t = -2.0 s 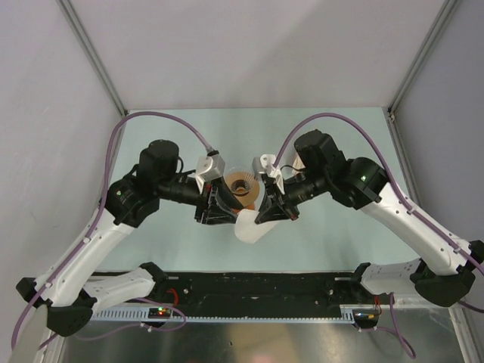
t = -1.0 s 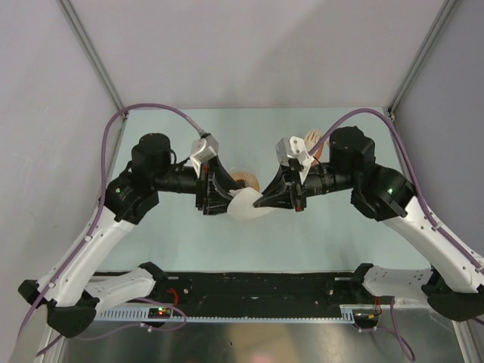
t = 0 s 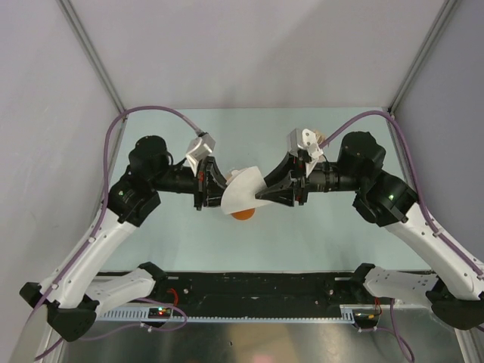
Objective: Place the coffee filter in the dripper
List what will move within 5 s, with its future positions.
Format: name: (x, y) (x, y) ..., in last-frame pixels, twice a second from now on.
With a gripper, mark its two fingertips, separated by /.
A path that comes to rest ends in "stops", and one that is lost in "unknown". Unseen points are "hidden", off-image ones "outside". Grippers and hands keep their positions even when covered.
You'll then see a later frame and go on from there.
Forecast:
white paper coffee filter: (243, 191) (244, 198) (242, 197) (235, 179) (232, 175) (232, 176) (231, 177) stops
robot's left gripper: (244, 200)/(244, 200) (245, 203)/(245, 203) (229, 177)/(236, 195) (233, 170)/(236, 175) (235, 175)/(235, 178) (235, 176)/(235, 176) (235, 178)/(235, 178) (235, 178)/(235, 178) (235, 178)/(234, 179) (236, 177)/(236, 179) (239, 182)/(239, 182)
robot's right gripper: (255, 195)/(255, 186) (252, 195)/(252, 193) (254, 186)/(254, 186) (249, 177)/(249, 177) (245, 171)/(245, 171) (244, 173)/(244, 172) (257, 184)/(258, 176) (254, 184)/(254, 184) (257, 179)/(257, 179) (255, 184)/(255, 184) (255, 183)/(255, 183)

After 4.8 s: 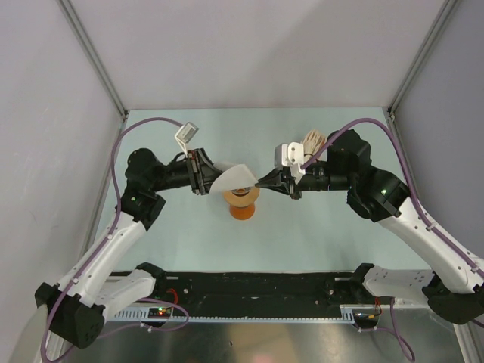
white paper coffee filter: (232, 178) (232, 183) (222, 175) (210, 164) (206, 147) (203, 132) (210, 131) (214, 130) (217, 131) (219, 134) (222, 137)
robot's left gripper: (239, 181)/(239, 182) (239, 180)/(239, 180) (234, 176)/(234, 176) (200, 156)/(200, 156) (180, 123)/(180, 123) (188, 122)/(188, 122) (194, 127)/(194, 127) (202, 124)/(202, 124) (201, 122)/(201, 122) (207, 121)/(207, 121) (211, 122)/(211, 122)
robot's right gripper: (255, 183)/(255, 183) (255, 188)/(255, 184) (278, 193)/(284, 166) (297, 163)/(316, 140) (251, 126)/(274, 103) (216, 135)/(239, 104) (218, 149)/(240, 121) (220, 136)/(243, 111) (222, 139)/(246, 115) (219, 135)/(238, 118) (227, 127)/(231, 124)

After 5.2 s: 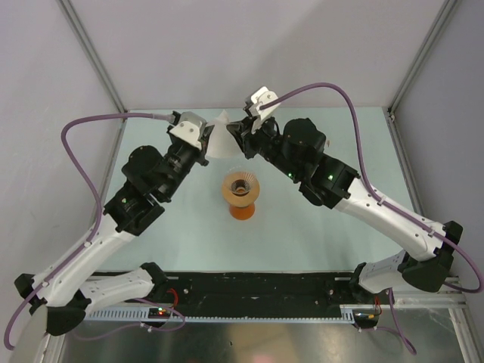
white paper coffee filter: (223, 138) (226, 138) (228, 137) (231, 137) (259, 147) (254, 195) (251, 201) (249, 199) (248, 198) (254, 198) (252, 204)
robot's left gripper: (213, 123)/(213, 123) (216, 125)/(216, 125) (216, 125)/(216, 125) (222, 127)/(222, 127) (195, 135)/(220, 163) (209, 154)/(220, 190) (228, 174)/(230, 200) (234, 184)/(234, 195) (233, 191)/(233, 191) (215, 176)/(220, 198) (232, 184)/(235, 197)
robot's right gripper: (228, 126)/(229, 124) (227, 124)/(235, 118) (236, 128)/(244, 121) (235, 124)/(235, 124) (259, 124)/(259, 124) (249, 180)/(249, 180) (245, 188)/(245, 188) (243, 188)/(243, 188) (247, 185)/(246, 183) (255, 183)/(255, 183) (251, 190)/(251, 190)

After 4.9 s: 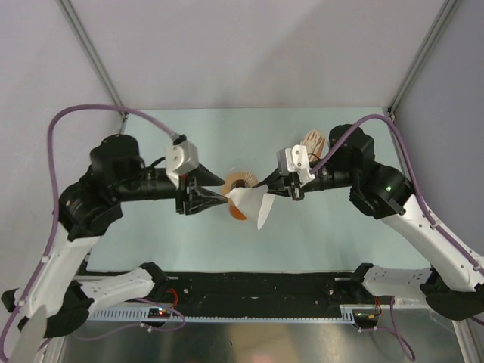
white paper coffee filter: (253, 203) (251, 207) (252, 205) (251, 197) (252, 167) (253, 140) (251, 138) (252, 141) (251, 147) (251, 153) (247, 158)
robot's left gripper: (226, 182)/(229, 197) (238, 187)/(239, 192) (237, 196)/(237, 197) (235, 190)/(235, 190) (229, 159)/(229, 159) (233, 140)/(233, 140) (233, 140)/(233, 140) (229, 147)/(229, 156) (207, 140)/(222, 169) (225, 153)/(234, 181) (230, 157)/(236, 180)
robot's right gripper: (252, 189)/(252, 189) (249, 193)/(249, 193) (249, 192)/(249, 192) (253, 189)/(253, 177) (279, 181)/(283, 159) (248, 184)/(253, 154) (237, 162)/(237, 157) (247, 155)/(247, 155) (248, 164)/(248, 164) (245, 173)/(245, 173) (240, 177)/(240, 177)

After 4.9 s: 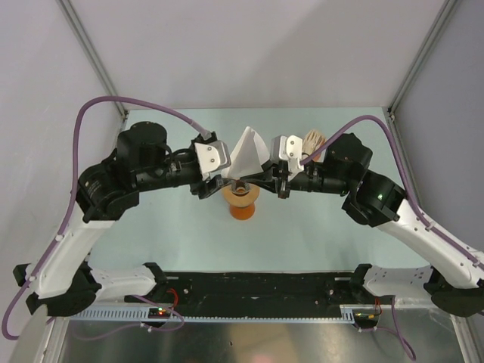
white paper coffee filter: (247, 157) (247, 160) (253, 164) (229, 114) (206, 63) (216, 64) (224, 71) (246, 86) (247, 120) (249, 137) (251, 132)
robot's left gripper: (229, 156)/(236, 180) (233, 164)/(237, 179) (237, 173)/(237, 175) (215, 115)/(215, 115) (204, 79)/(204, 79) (218, 96)/(218, 96) (225, 99)/(225, 99) (223, 112)/(226, 124) (240, 140)/(241, 152) (244, 148)/(244, 148) (243, 142)/(243, 142)
robot's right gripper: (240, 177)/(240, 177) (239, 175)/(239, 175) (239, 173)/(240, 170) (276, 113)/(295, 75) (229, 98)/(242, 69) (211, 87)/(219, 63) (220, 85)/(223, 80) (244, 93)/(244, 93) (247, 140)/(247, 140) (252, 148)/(252, 147) (251, 158)/(253, 154)

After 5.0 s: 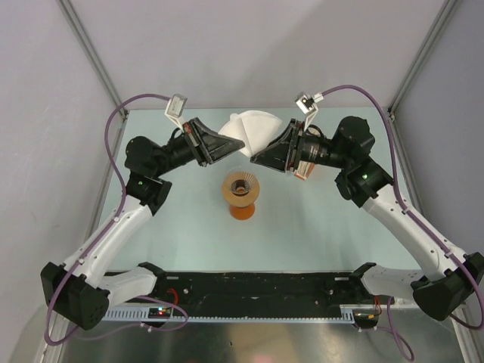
white paper coffee filter: (251, 132) (253, 130) (249, 129) (249, 130) (248, 148) (246, 166) (245, 182) (243, 183) (243, 166) (245, 155) (245, 155)
robot's left gripper: (243, 142)/(243, 142) (230, 129)/(230, 129) (239, 133)/(239, 136) (244, 134)/(244, 134) (244, 136)/(244, 136) (219, 135)/(225, 149) (227, 156)/(232, 172) (238, 175)/(241, 186) (243, 164)/(243, 164) (245, 157)/(245, 157) (246, 156)/(246, 156)
robot's right gripper: (251, 157)/(253, 154) (252, 154)/(252, 154) (250, 152)/(250, 152) (255, 146)/(257, 141) (264, 129)/(264, 129) (269, 152)/(269, 152) (263, 177)/(263, 177) (259, 179)/(259, 179) (264, 169)/(274, 150) (253, 175)/(263, 147) (246, 178)/(254, 150)

